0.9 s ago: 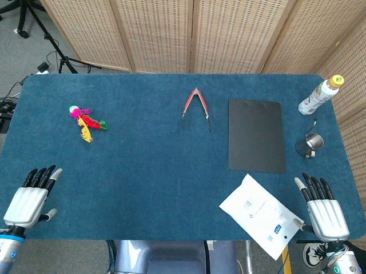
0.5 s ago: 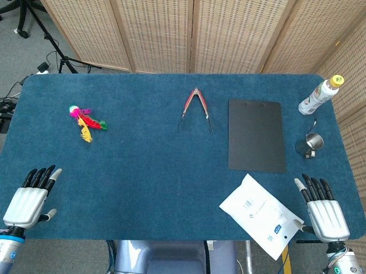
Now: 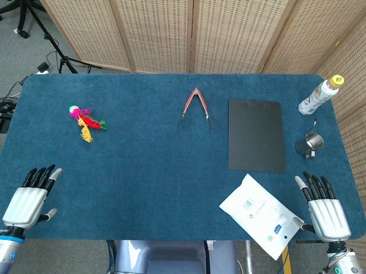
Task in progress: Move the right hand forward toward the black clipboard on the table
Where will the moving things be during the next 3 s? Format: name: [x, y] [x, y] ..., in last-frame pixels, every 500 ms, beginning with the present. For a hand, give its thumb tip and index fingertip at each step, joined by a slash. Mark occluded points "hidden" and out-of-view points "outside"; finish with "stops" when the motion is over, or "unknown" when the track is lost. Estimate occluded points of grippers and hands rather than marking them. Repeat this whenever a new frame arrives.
left hand: [56, 210]/[61, 168] [56, 210]/[61, 168] [54, 204]/[57, 163] [52, 201]/[52, 160] stops
right hand: [294, 217]/[296, 176] [295, 217]/[297, 176] [295, 209]/[299, 170] [284, 171]/[281, 141] [271, 164]/[263, 137] [266, 158]/[261, 139] [263, 157]/[260, 142]

